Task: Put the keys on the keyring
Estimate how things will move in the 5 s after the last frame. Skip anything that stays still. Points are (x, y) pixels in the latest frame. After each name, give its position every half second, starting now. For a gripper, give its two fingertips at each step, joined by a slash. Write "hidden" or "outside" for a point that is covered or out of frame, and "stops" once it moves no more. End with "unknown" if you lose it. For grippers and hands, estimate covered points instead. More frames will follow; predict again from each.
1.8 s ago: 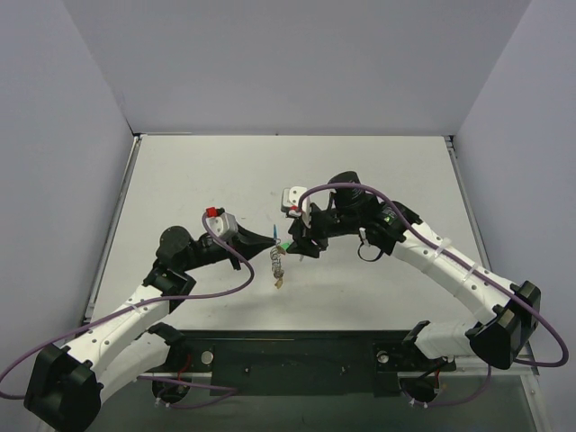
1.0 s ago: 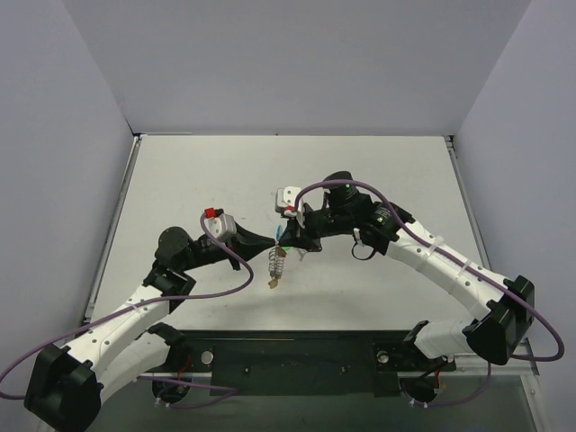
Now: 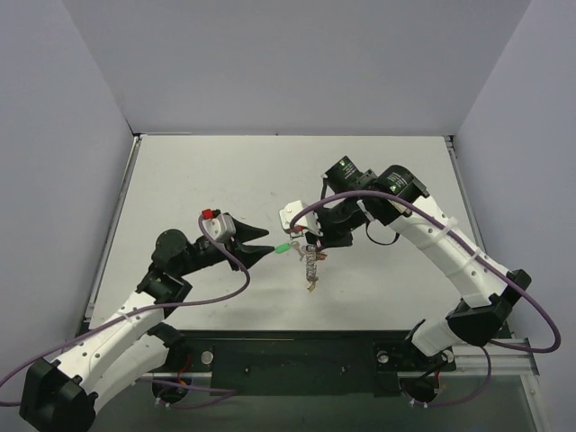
metal keyring holder with blue tab: (311, 261) (319, 264) (316, 272) (314, 276) (315, 277) (314, 279) (315, 279) (315, 279) (315, 279) (315, 280) (311, 277)
robot's left gripper: (268, 232)/(274, 247) (264, 233)/(273, 250) (288, 243)/(294, 258) (304, 249)/(306, 260) (312, 255)/(313, 265) (315, 254)/(317, 263) (309, 254)/(312, 265) (314, 260)/(315, 269) (316, 263)/(317, 265) stops
robot's right gripper: (316, 249)/(315, 246) (324, 247)/(323, 244) (319, 252)/(318, 249) (319, 260)/(318, 257) (321, 265)/(320, 263) (323, 266)/(322, 264) (321, 267)/(320, 265) (320, 268)/(320, 265) (320, 268)/(320, 265) (322, 268)/(321, 266) (322, 272)/(320, 261)

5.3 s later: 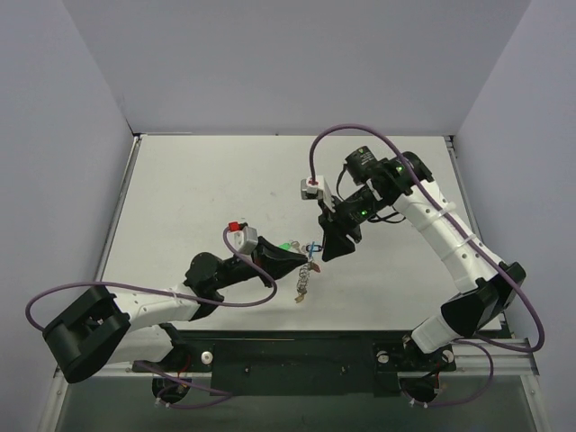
metal keyring holder with blue tab: (305, 273) (298, 261) (296, 256) (298, 259) (299, 262) (295, 261) (292, 261) (292, 261) (294, 264) (296, 268) (296, 269)
robot's left gripper: (307, 258)/(307, 258) (298, 241)/(298, 241) (297, 241)/(297, 241) (296, 244)/(296, 244) (296, 244)/(296, 244) (293, 243)/(293, 243) (292, 244)/(292, 244) (291, 242)/(291, 242) (295, 248)/(295, 248) stops
robot's right gripper: (323, 259)/(322, 249) (310, 255)/(312, 244) (305, 254)/(307, 243) (304, 252)/(305, 249) (305, 251)/(305, 249) (303, 256)/(303, 254) (301, 261)/(301, 259) (304, 262)/(305, 251) (308, 257)/(306, 245) (299, 258)/(298, 252) (298, 257)/(298, 255)

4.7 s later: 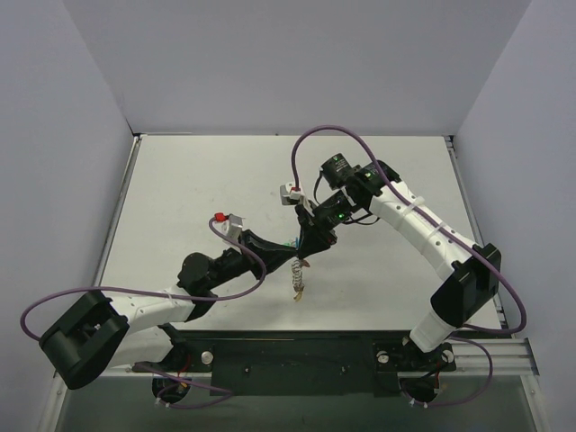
metal keyring holder with blue tab: (297, 270) (294, 268) (312, 263) (314, 265) (310, 265) stops
robot's left gripper: (296, 250)/(296, 250) (293, 248)/(293, 249) (295, 242)/(298, 253) (305, 249)/(307, 255) (311, 251)/(311, 253) (307, 252)/(307, 252) (307, 245)/(307, 245) (307, 244)/(307, 244) (308, 244)/(308, 244) (308, 245)/(308, 245) (302, 245)/(304, 248)
robot's right gripper: (298, 257)/(298, 254) (298, 255)/(297, 252) (312, 252)/(312, 250) (313, 253)/(313, 251) (313, 253)/(313, 251) (317, 255)/(315, 247) (319, 253)/(317, 245) (314, 247)/(312, 242) (313, 246)/(312, 241) (310, 248)/(309, 244) (308, 248)/(308, 246)

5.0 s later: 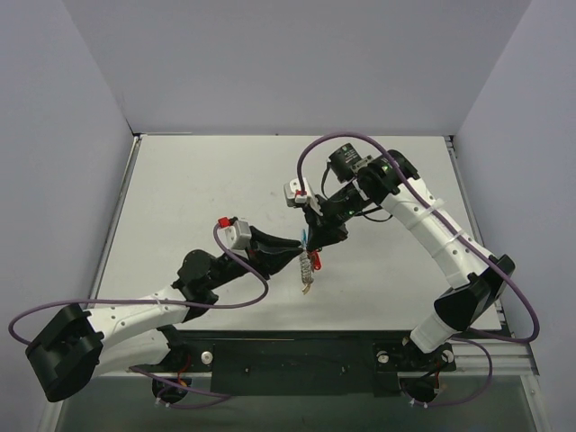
robot's left gripper: (300, 242)/(302, 248) (297, 238)/(303, 253) (306, 245)/(308, 253) (310, 249)/(310, 250) (309, 251)/(310, 253) (309, 251)/(310, 253) (309, 251)/(309, 251) (296, 246)/(296, 246) stops

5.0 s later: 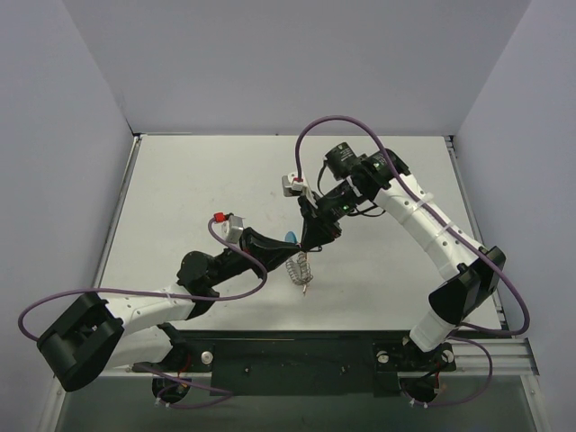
metal keyring holder with blue tab: (298, 264) (297, 265) (305, 268) (309, 269) (304, 271) (305, 270) (308, 269) (297, 263) (286, 252) stops
robot's left gripper: (299, 246)/(299, 246) (298, 246)/(298, 247) (291, 234)/(294, 244) (303, 241)/(305, 249) (306, 247)/(307, 252) (309, 252)/(309, 253) (307, 253)/(307, 253) (292, 248)/(292, 248) (280, 229)/(280, 229) stops
robot's right gripper: (301, 250)/(301, 247) (301, 252)/(300, 249) (309, 258)/(309, 256) (310, 259)/(310, 257) (310, 259)/(310, 257) (311, 259)/(311, 256) (311, 261)/(310, 255) (321, 255)/(319, 243) (312, 241)/(312, 230) (294, 232)/(294, 222) (291, 233)/(291, 226)

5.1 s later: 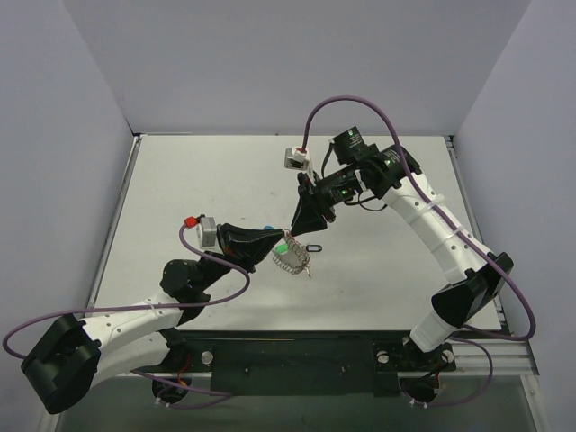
metal keyring holder with blue tab: (289, 253) (285, 250) (284, 253) (286, 257) (288, 253) (284, 251) (286, 241) (287, 238) (289, 243) (290, 248) (287, 252)
robot's left gripper: (283, 231)/(283, 231) (283, 231)/(283, 231) (283, 231)/(283, 231) (285, 232)/(285, 232) (285, 231)/(285, 231) (286, 228)/(286, 228) (290, 215)/(290, 215) (292, 214)/(292, 214) (293, 223)/(293, 223) (285, 225)/(285, 225) (280, 228)/(280, 228)
robot's right gripper: (291, 233)/(291, 227) (292, 238)/(291, 234) (292, 237)/(292, 235) (292, 243)/(291, 241) (292, 243)/(291, 241) (291, 240)/(290, 239) (291, 227)/(290, 226) (292, 225)/(292, 224) (294, 223)/(293, 222) (298, 230)/(298, 228) (301, 245)/(300, 236)

